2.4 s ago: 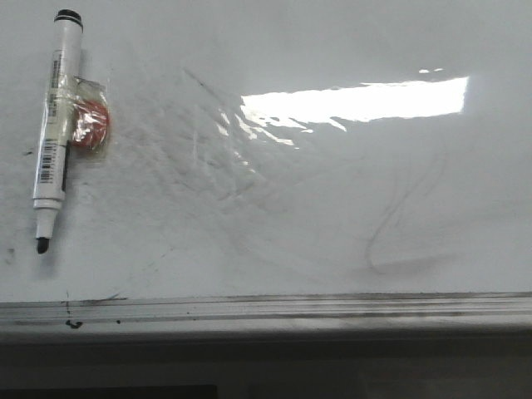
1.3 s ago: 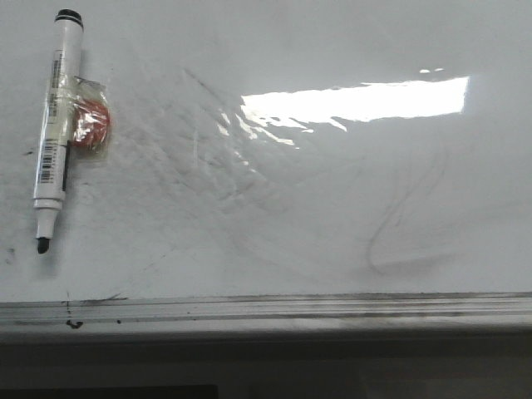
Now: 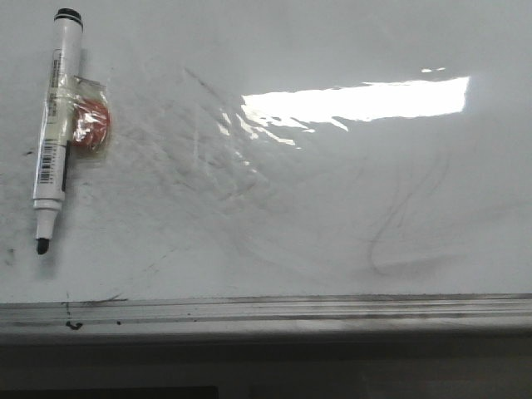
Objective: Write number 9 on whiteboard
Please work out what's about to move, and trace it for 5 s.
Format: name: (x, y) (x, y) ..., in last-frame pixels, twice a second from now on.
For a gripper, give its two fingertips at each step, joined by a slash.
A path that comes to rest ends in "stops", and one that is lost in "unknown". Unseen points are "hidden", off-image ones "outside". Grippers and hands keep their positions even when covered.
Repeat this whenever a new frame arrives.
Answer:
white marker with taped red magnet: (62, 128) (62, 128) (66, 127) (66, 127) (66, 127) (86, 144) (122, 165) (144, 174) (154, 175) (192, 171) (220, 85)
left gripper: outside outside outside outside (94, 199)/(73, 188) (87, 223)/(68, 204) (86, 264)/(69, 224) (93, 284)/(77, 228) (80, 274)/(65, 215) (17, 234)/(17, 175) outside
right gripper: outside outside outside outside outside outside (264, 121)/(296, 113) (177, 136)/(217, 128) (118, 133)/(183, 124) (160, 151)/(214, 144) outside

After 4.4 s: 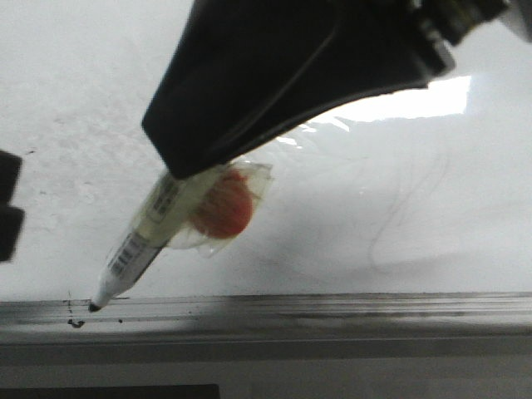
white marker with taped red magnet: (186, 188) (215, 102) (243, 17) (224, 31) (194, 70) (153, 97) (94, 104) (37, 129) (27, 135) stops
left gripper: (17, 234)/(17, 175) outside outside outside outside (128, 193)/(113, 157) (94, 178)/(79, 156) (54, 177)/(39, 165) (53, 153)/(37, 144) (58, 133)/(43, 125) outside
right gripper: (160, 151)/(214, 144) outside outside outside outside (159, 37)/(232, 44) (161, 37)/(250, 46) (161, 37)/(259, 47) (166, 16)/(261, 28) (170, 0)/(263, 14) outside

